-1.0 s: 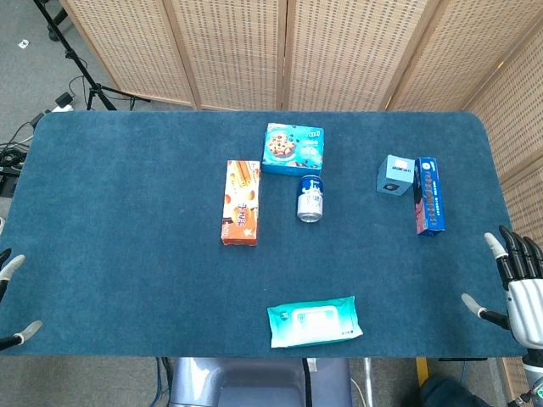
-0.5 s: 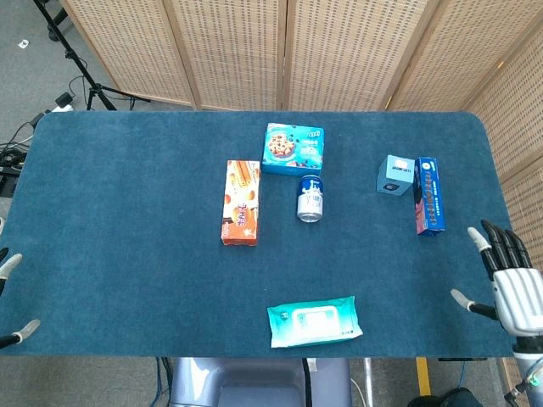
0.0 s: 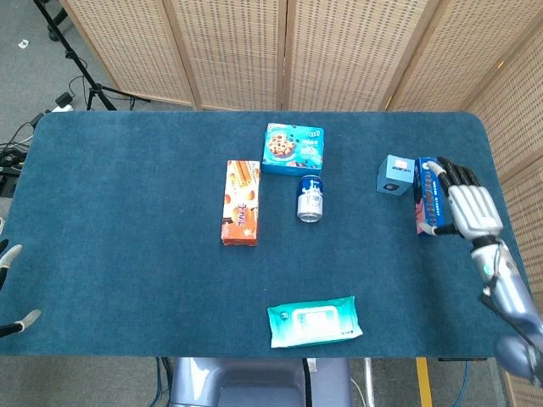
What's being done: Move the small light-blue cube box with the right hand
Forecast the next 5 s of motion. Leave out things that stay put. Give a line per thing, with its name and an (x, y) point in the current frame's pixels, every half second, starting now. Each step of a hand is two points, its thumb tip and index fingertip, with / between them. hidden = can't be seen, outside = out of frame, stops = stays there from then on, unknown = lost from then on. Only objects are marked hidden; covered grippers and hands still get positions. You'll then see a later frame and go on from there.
small light-blue cube box: (395, 175) (395, 175) (395, 175) (393, 176) (385, 188) (375, 238) (363, 259) (362, 267) (362, 267) (360, 266) (349, 256)
left robot hand: (39, 311)/(20, 246) (41, 302)/(21, 238) (44, 298)/(26, 236) (45, 298)/(28, 236) (47, 303)/(31, 240) (47, 309)/(31, 244) (42, 311)/(25, 245) (40, 311)/(23, 246) (39, 311)/(22, 245) (39, 310)/(22, 245) (46, 314)/(32, 248)
right robot hand: (420, 224)/(428, 163) (392, 193)/(399, 141) (388, 196)/(392, 148) (381, 186)/(395, 149) (383, 202)/(388, 161) (379, 257)/(372, 214) (367, 277)/(351, 232) (366, 286)/(341, 237) (364, 285)/(339, 243) (359, 282)/(338, 247) (350, 270)/(344, 237)

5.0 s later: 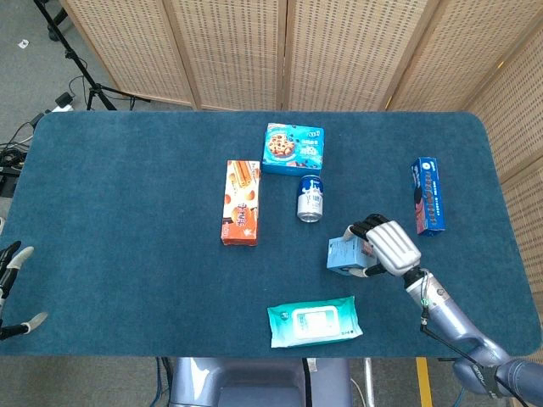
small light-blue cube box: (349, 256) (357, 254) (356, 263) (369, 263) (369, 263) (369, 263) (366, 261) (359, 262) (351, 260) (358, 252) (363, 255)
left robot hand: (46, 314)/(32, 248) (54, 316)/(44, 251) (57, 317)/(48, 252) (56, 318)/(46, 253) (55, 319)/(45, 253) (56, 318)/(47, 252) (56, 316)/(46, 251) (56, 316)/(47, 251) (56, 317)/(47, 252) (57, 320)/(49, 254) (59, 320)/(51, 254)
right robot hand: (350, 270)/(344, 237) (358, 269)/(359, 237) (359, 277)/(356, 245) (373, 281)/(363, 230) (384, 283)/(354, 245) (368, 279)/(337, 261) (361, 276)/(330, 260) (357, 277)/(339, 269) (360, 276)/(344, 258) (363, 267)/(359, 241) (367, 268)/(366, 243)

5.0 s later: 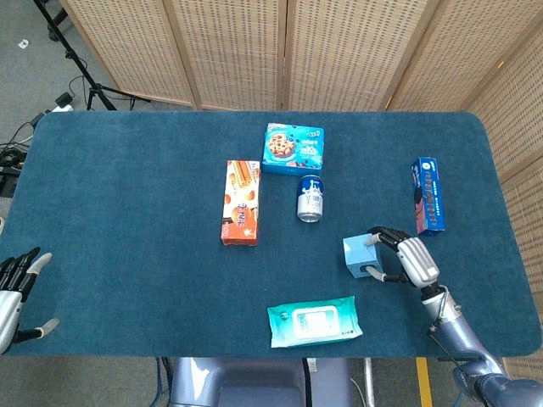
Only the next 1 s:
small light-blue cube box: (363, 255) (372, 263) (374, 265)
right robot hand: (367, 268)/(366, 243) (384, 270)/(379, 230) (396, 286)/(402, 229)

